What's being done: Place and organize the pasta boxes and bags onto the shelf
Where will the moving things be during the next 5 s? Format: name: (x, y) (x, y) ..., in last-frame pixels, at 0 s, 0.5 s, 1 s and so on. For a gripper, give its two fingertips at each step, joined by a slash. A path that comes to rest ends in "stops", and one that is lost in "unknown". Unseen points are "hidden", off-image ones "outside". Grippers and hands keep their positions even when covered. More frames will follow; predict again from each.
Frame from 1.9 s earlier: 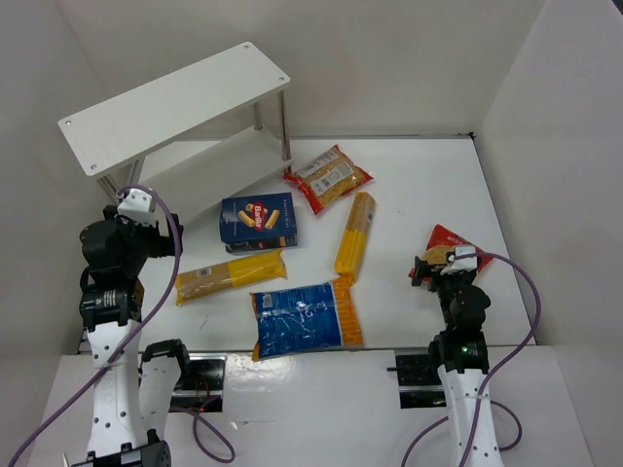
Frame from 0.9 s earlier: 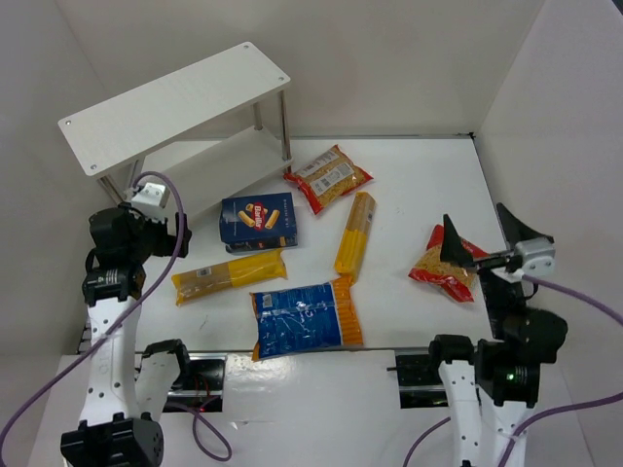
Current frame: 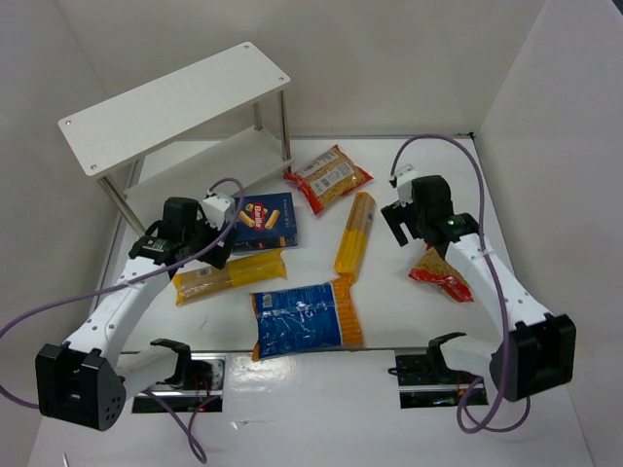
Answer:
red pasta bag: (451, 263) (451, 263) (451, 263) (453, 260) (425, 248) (376, 246) (336, 255) (324, 253) (313, 246) (305, 255) (301, 257)
robot's left gripper: (200, 238)/(229, 254) (199, 234)/(228, 250) (198, 234)/(228, 249) (198, 234)/(228, 249) (198, 233)/(227, 248) (198, 233)/(227, 248) (206, 234)/(234, 251) (226, 235)/(248, 260) (252, 243)/(262, 273) (266, 240)/(267, 274) (272, 245)/(269, 279)
robot's right gripper: (402, 231)/(432, 213) (422, 265)/(444, 236) (425, 296)/(437, 264) (428, 293)/(440, 263) (423, 257)/(424, 254) (367, 233)/(369, 230) (336, 243)/(337, 239) (320, 241)/(320, 237) (308, 228)/(308, 225) (302, 244)/(301, 241) (295, 244)/(294, 241)

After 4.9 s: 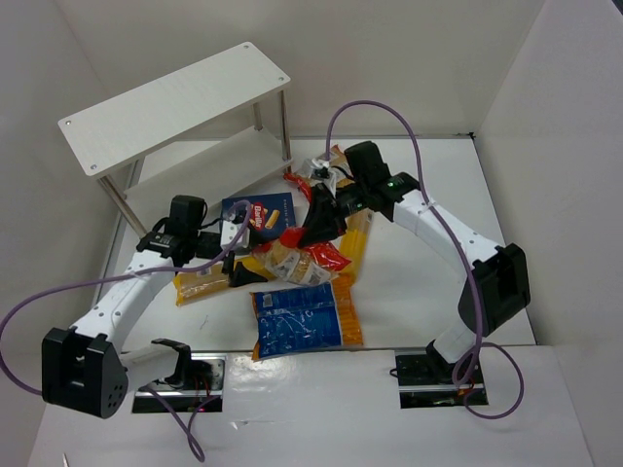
red pasta bag: (301, 257) (300, 256) (303, 254) (303, 256) (300, 260) (300, 260) (302, 259) (307, 257) (304, 252) (289, 242) (272, 223)
robot's left gripper: (270, 244)/(268, 279) (279, 242)/(274, 276) (290, 256)/(287, 268) (291, 248)/(291, 248) (290, 242)/(292, 273) (282, 239)/(283, 269) (292, 238)/(289, 268) (300, 251)/(298, 266) (297, 256)/(297, 256) (289, 246)/(289, 246) (263, 218)/(263, 218)
robot's right gripper: (296, 245)/(295, 242) (289, 244)/(287, 241) (287, 239)/(285, 236) (313, 212)/(310, 189) (326, 213)/(333, 187) (360, 222)/(374, 192) (366, 224)/(381, 194) (365, 224)/(380, 194) (367, 226)/(382, 196) (369, 228)/(385, 198) (371, 226)/(388, 195)

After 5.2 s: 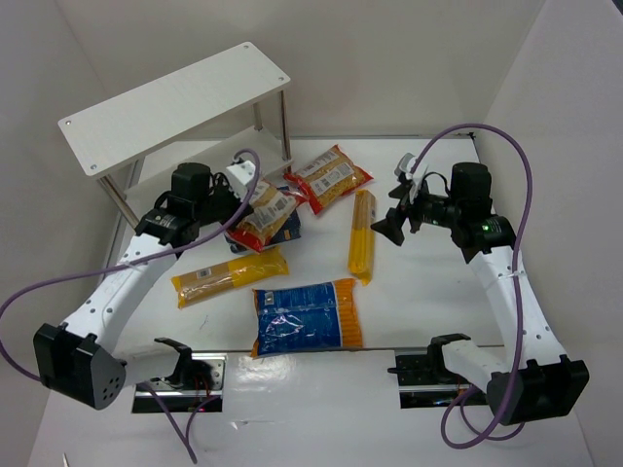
red pasta bag: (263, 214) (215, 215) (191, 205) (178, 201) (168, 202) (162, 200) (161, 198) (160, 197) (162, 199) (165, 199) (167, 199)
robot's left gripper: (252, 208)/(252, 208) (213, 211)/(213, 211) (189, 205)/(189, 205) (182, 196)/(182, 196) (174, 204)/(174, 204) (165, 198)/(165, 198) (164, 194)/(164, 194) (163, 191)/(163, 191) (147, 191)/(177, 188) (177, 194)/(210, 201) (223, 207)/(247, 232)
robot's right gripper: (371, 225)/(389, 194) (373, 223)/(392, 193) (375, 224)/(393, 194) (379, 225)/(399, 196) (380, 226)/(399, 197) (382, 226)/(402, 197) (382, 226)/(402, 197) (382, 228)/(402, 199) (382, 228)/(402, 198) (382, 229)/(402, 198) (385, 227)/(408, 198)

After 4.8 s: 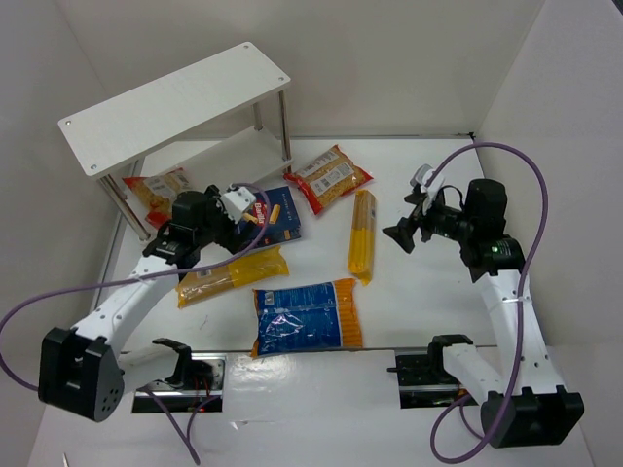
robot's left gripper: (223, 208)/(247, 231) (201, 213)/(232, 232) (158, 225)/(195, 234) (141, 229)/(181, 234) (141, 230)/(181, 235) (141, 230)/(181, 235) (123, 233)/(165, 233) (116, 236)/(158, 233) stops
robot's right gripper: (383, 228)/(404, 199) (405, 212)/(439, 199) (425, 224)/(462, 221) (448, 222)/(487, 224) stops

